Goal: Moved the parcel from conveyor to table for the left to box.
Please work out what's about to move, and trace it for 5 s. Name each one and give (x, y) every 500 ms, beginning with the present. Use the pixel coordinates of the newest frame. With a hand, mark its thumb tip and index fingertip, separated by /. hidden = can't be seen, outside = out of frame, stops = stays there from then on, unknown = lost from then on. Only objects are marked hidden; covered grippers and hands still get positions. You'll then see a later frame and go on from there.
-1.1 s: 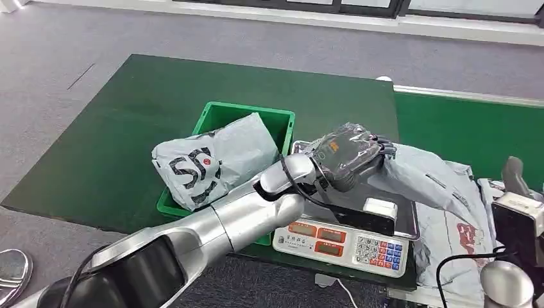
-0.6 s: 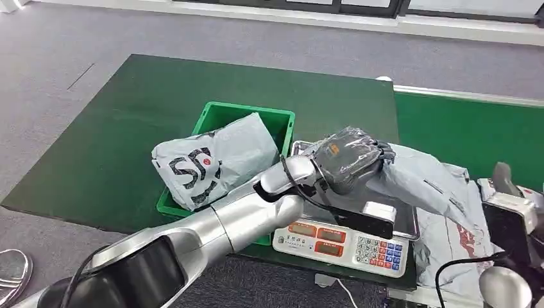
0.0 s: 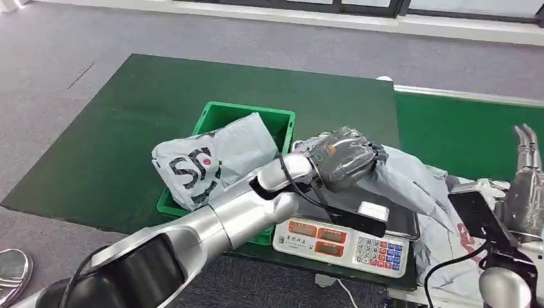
grey SF plastic parcel: (374, 172) (369, 150) (364, 128) (347, 105) (300, 91) (240, 93) (216, 108) (215, 132) (222, 136) (228, 140) (228, 140)
left robot hand: (368, 177)/(385, 159) (375, 155)/(393, 137) (381, 133)/(401, 115) (370, 110)/(390, 91) (319, 96)/(336, 74) (246, 96)/(259, 73) (219, 113)/(232, 87) (221, 154)/(231, 127) (232, 182)/(247, 144) (243, 210)/(263, 161) (243, 212)/(259, 165)
right robot hand: (476, 192)/(517, 127) (471, 192)/(521, 133) (466, 192)/(525, 139) (462, 192)/(527, 143) (465, 192)/(529, 142) (471, 191)/(537, 141) (475, 193)/(543, 148) outside outside outside outside

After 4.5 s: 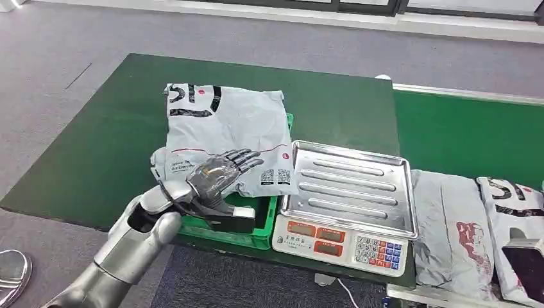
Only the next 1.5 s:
left robot hand: (243, 210)/(263, 161) (243, 212)/(259, 165) (244, 214)/(255, 169) (244, 216)/(252, 173)

